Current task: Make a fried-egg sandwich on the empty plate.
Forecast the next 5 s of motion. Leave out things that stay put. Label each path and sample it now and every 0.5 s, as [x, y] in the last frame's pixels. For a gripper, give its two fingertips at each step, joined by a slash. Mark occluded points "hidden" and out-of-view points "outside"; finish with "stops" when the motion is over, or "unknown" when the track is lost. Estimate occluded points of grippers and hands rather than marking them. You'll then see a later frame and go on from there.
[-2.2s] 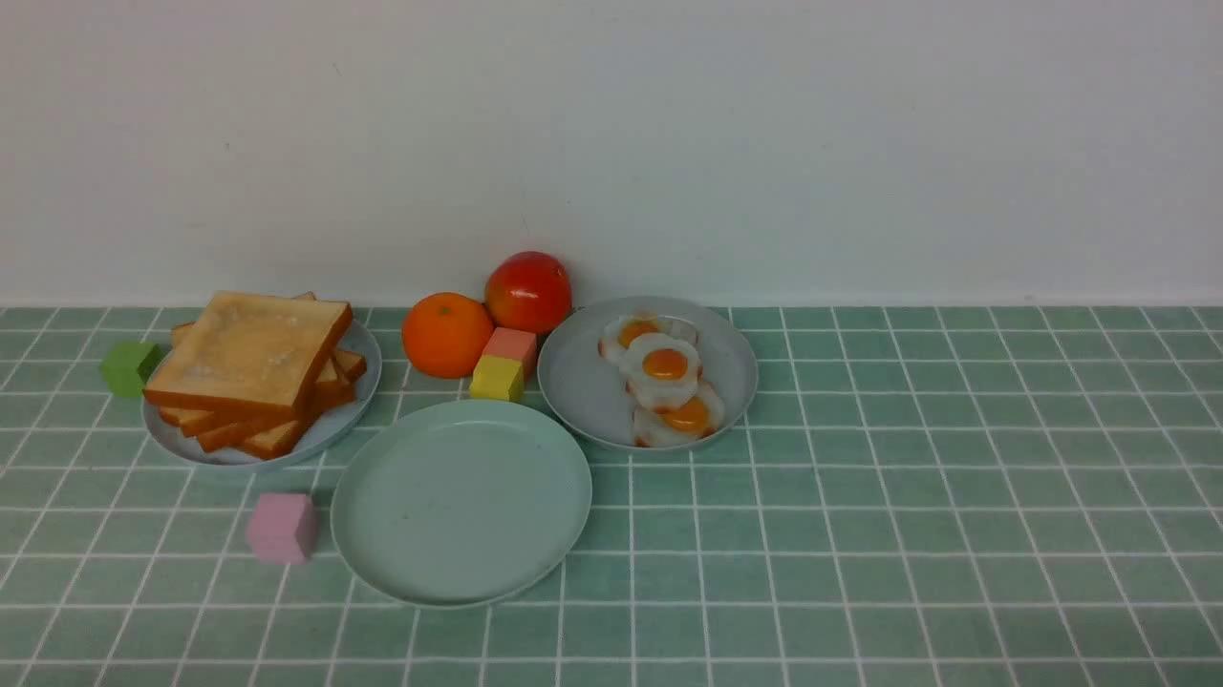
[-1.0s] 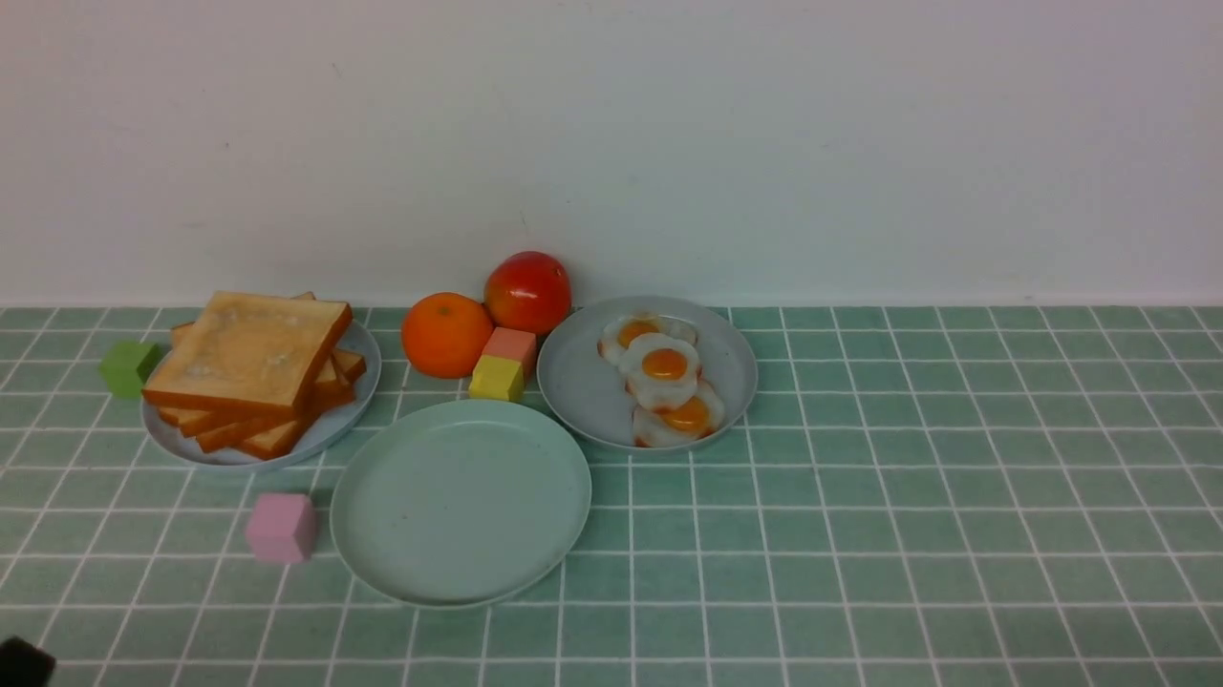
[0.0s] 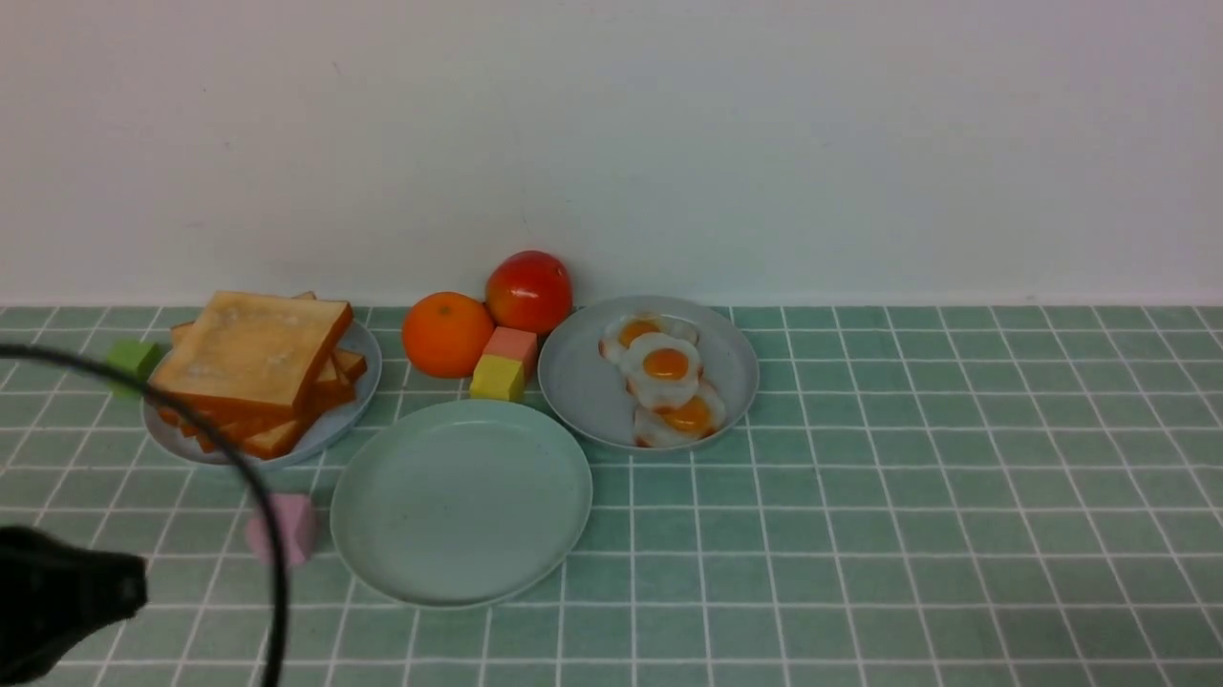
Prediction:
toast slice: [250, 355] [250, 355] [250, 355] [250, 355] [250, 355] [248, 354] [245, 353] [233, 355] [222, 360] [213, 365] [204, 371]
robot's left gripper: [118, 587]/[118, 587] [187, 348]/[187, 348] [282, 320]/[296, 323] [285, 359]/[343, 374] [278, 316]/[337, 328] [289, 345]/[344, 359] [304, 348]/[328, 353] [285, 303]/[292, 304] [296, 354]/[317, 356] [297, 360]/[320, 363] [289, 353]/[293, 353]
robot's right gripper: outside outside [1154, 408]/[1157, 406] [1140, 434]/[1145, 431] [1132, 448]/[1137, 444] [1119, 456]/[1125, 452] [1090, 475]/[1097, 469] [1115, 485]/[1122, 476] [1150, 500]/[1157, 490] [1170, 521]/[1178, 508] [1169, 533]/[1178, 518]

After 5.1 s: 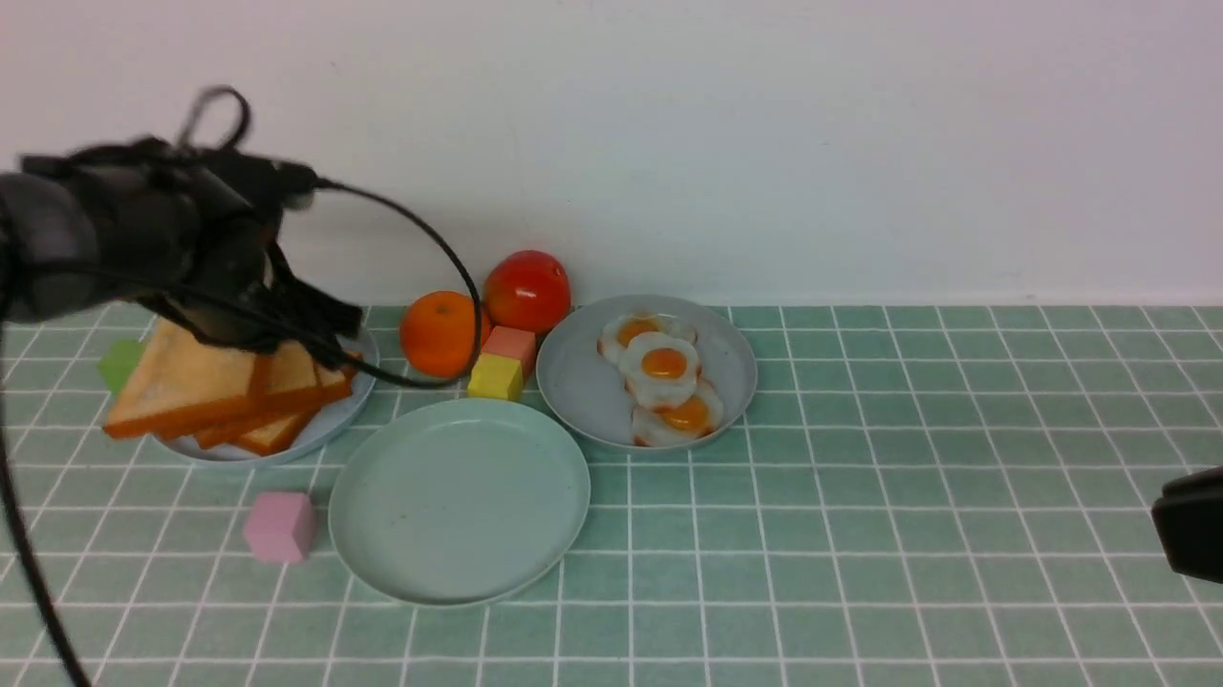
toast slice: [203, 372] [399, 454] [441, 490] [466, 511] stops
fried egg: [661, 368] [661, 368] [661, 368] [661, 368] [661, 368] [661, 368] [661, 368] [660, 369] [655, 347] [651, 317] [555, 390]
robot's left gripper: [265, 327]/[269, 327] [486, 421]/[489, 423] [525, 486]/[536, 494] [538, 309]/[575, 326] [175, 408]/[176, 408] [143, 418]/[143, 418] [145, 426]/[145, 427] [145, 427]/[145, 427] [145, 433]/[145, 433] [123, 506]/[123, 506] [81, 501]/[82, 501]
robot's right gripper: [1169, 534]/[1178, 518] [1169, 535]/[1177, 517] [1171, 550]/[1182, 525] [932, 475]/[973, 450] [748, 378]/[787, 382] [688, 348]/[724, 357] [672, 351]/[705, 363] [666, 343]/[698, 356] [667, 348]/[681, 355] [674, 277]/[679, 279] [489, 385]/[496, 387]

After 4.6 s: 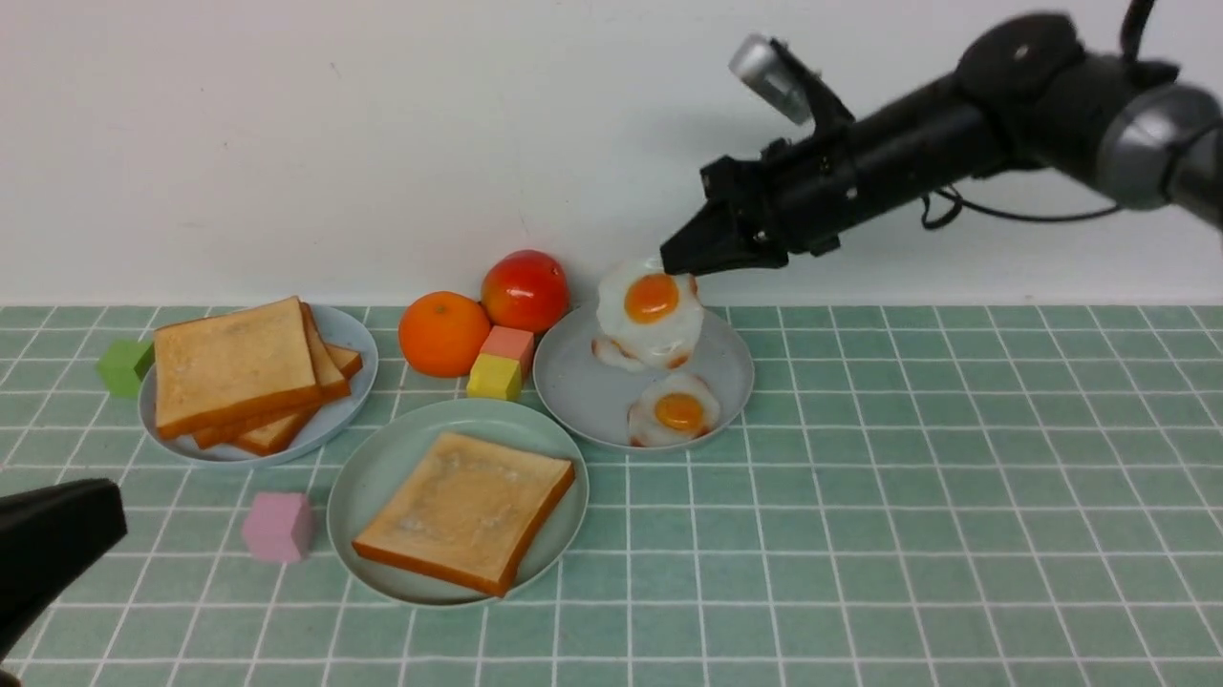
toast slice: [239, 368] [239, 368] [239, 368] [239, 368] [239, 368] [239, 368] [243, 369] [265, 375] [287, 380] [411, 469] [445, 496]
fried egg: [650, 311] [531, 410] [471, 477] [481, 485] [481, 485] [481, 485] [481, 485] [481, 485] [481, 485] [481, 485] hidden
robot's left gripper: [104, 507]/[104, 507] [80, 501]/[81, 501] [79, 501]/[81, 501] [164, 540]/[167, 542] [329, 419]/[329, 419] [218, 365]/[219, 365] [245, 360]/[273, 399] [256, 372]/[277, 401] [255, 354]/[257, 356] [483, 428]/[485, 429] [522, 473]/[529, 476]
robot's right gripper: [666, 262]/[671, 264] [477, 387]/[483, 389] [478, 422]/[500, 433] [615, 320]/[628, 321] [970, 328]/[973, 327] [1077, 425]/[1081, 422] [1071, 429]/[1078, 425] [1052, 428]/[1061, 423] [1050, 442]/[1061, 436] [1072, 485]/[1084, 477] [1189, 486]/[1203, 474]

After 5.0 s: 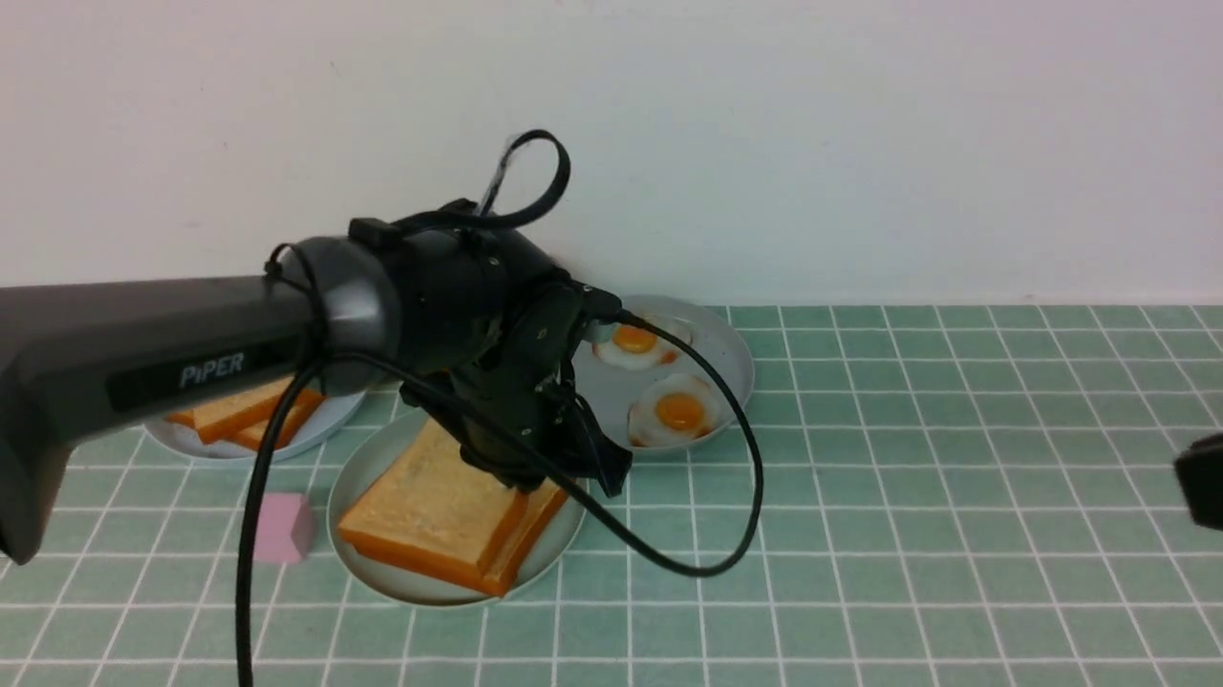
robot's left gripper: [522, 473]/[529, 476] [520, 446]/[574, 464] [503, 399]/[503, 399] [245, 679]/[246, 679] outside outside outside outside [72, 632]/[72, 632] outside outside
robot's right gripper: [1189, 486]/[1203, 474] outside outside outside outside outside outside stops

